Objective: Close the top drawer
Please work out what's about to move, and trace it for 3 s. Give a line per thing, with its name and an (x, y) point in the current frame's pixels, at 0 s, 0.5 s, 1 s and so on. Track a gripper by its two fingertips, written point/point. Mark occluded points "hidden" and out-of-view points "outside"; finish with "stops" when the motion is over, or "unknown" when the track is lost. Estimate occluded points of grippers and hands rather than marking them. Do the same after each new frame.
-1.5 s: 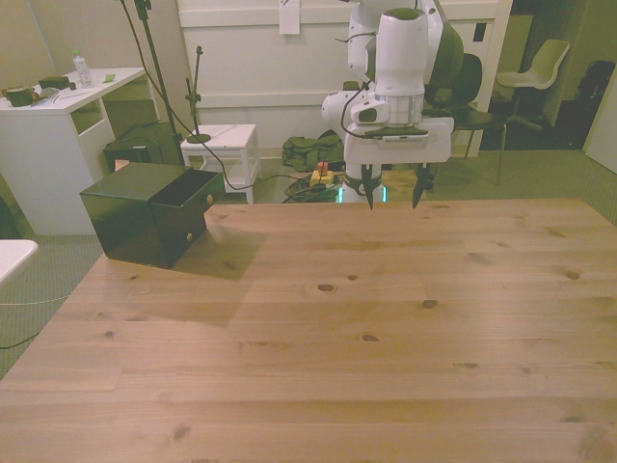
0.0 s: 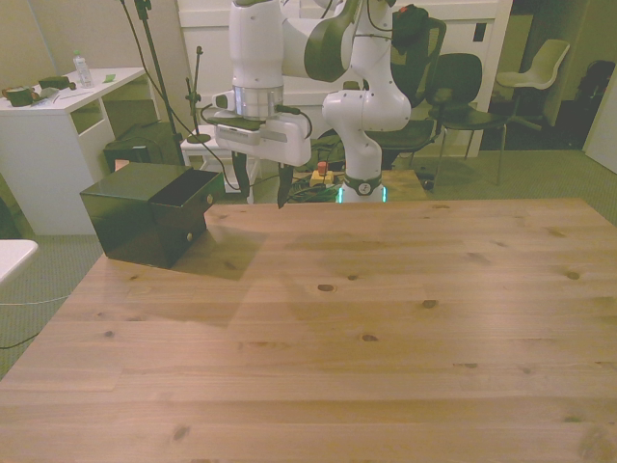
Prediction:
black top drawer with round knob: (171, 194) (171, 194) (171, 194) (171, 194) (171, 194) (162, 193) (147, 191)
gripper: (251, 194)/(282, 204) (231, 198)/(264, 206) (228, 193)/(261, 201) (230, 192)/(252, 197) (231, 191)/(237, 192) (217, 185)/(218, 185) (199, 181)/(199, 181)

